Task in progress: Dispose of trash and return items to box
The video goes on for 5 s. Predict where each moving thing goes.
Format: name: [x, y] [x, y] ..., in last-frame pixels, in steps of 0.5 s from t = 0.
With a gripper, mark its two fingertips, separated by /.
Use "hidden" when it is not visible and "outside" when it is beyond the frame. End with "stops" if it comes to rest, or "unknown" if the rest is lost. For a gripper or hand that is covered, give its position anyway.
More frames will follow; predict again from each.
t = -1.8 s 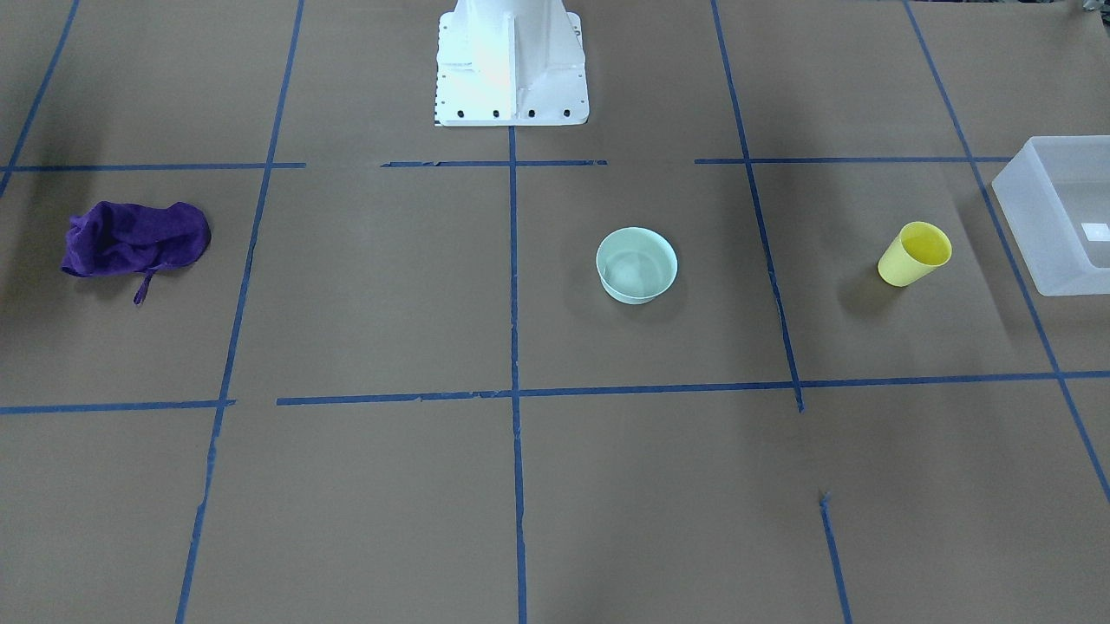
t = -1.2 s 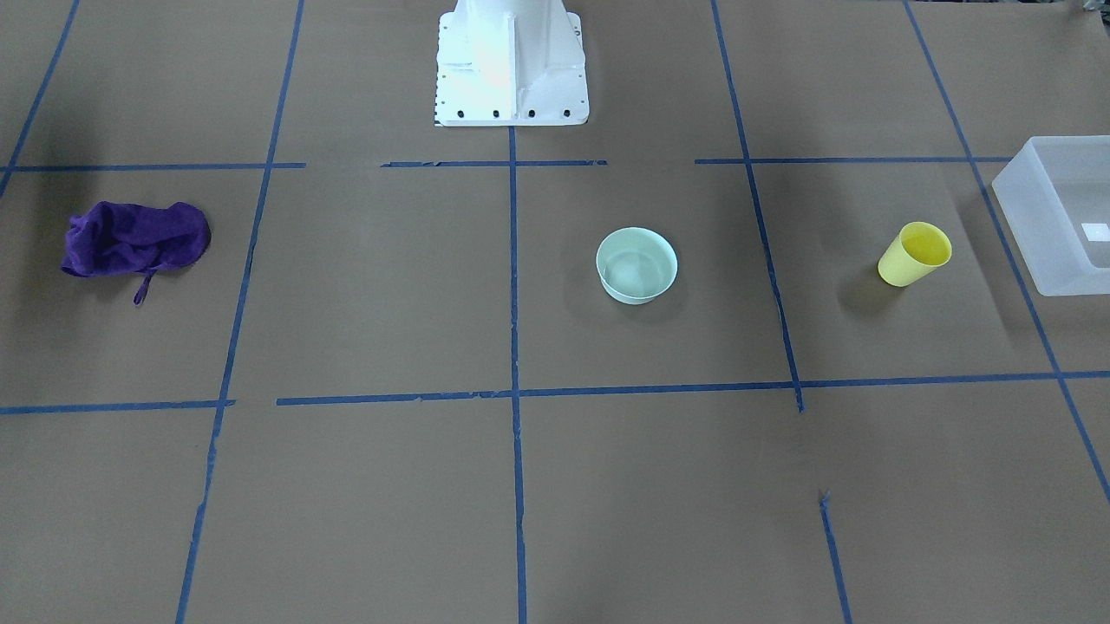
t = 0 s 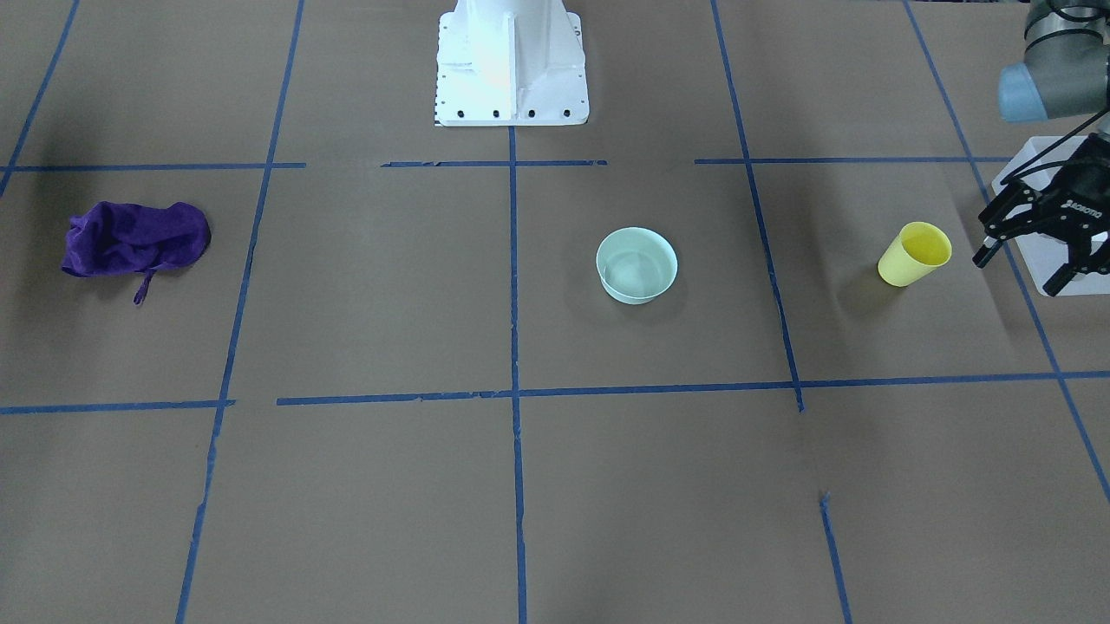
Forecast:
yellow cup: [914, 253] [914, 253] [912, 254] [909, 255] [962, 237] [1013, 220] hidden hidden [1101, 222] [1100, 232] [1097, 242]
right gripper: [978, 262]/[1049, 289] [966, 260]/[1007, 267] [952, 258]/[976, 262] [939, 255]/[948, 258] [995, 236]/[1004, 241] [1049, 218]/[1058, 224] outside outside outside outside outside

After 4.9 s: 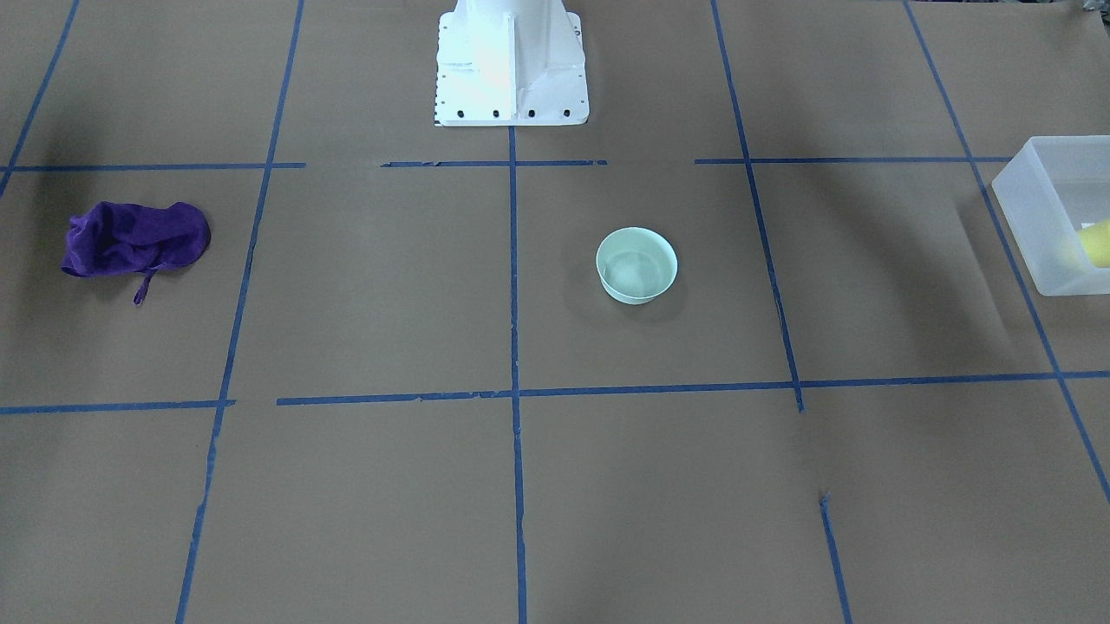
left gripper: outside outside [86, 239]/[16, 261] [93, 224]/[53, 240] [80, 231]/[69, 231] outside outside outside outside outside outside

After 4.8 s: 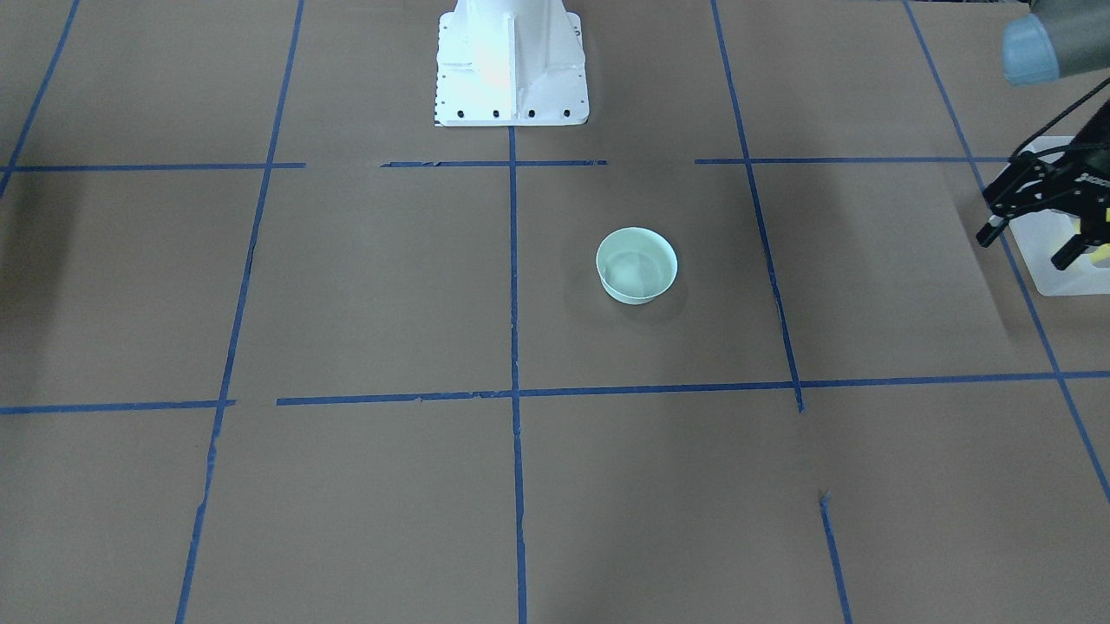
pale green bowl: [636, 265] [636, 265] [636, 265] [636, 265] [703, 257] [771, 249] [838, 241] [1058, 236] hidden hidden [1103, 191]
right gripper: [982, 241]/[1058, 265] [873, 247]/[935, 262] [765, 252]/[812, 258] [656, 258]/[689, 255] [730, 252]/[756, 251] [809, 246]/[826, 247] [887, 239]/[896, 243] outside outside outside outside

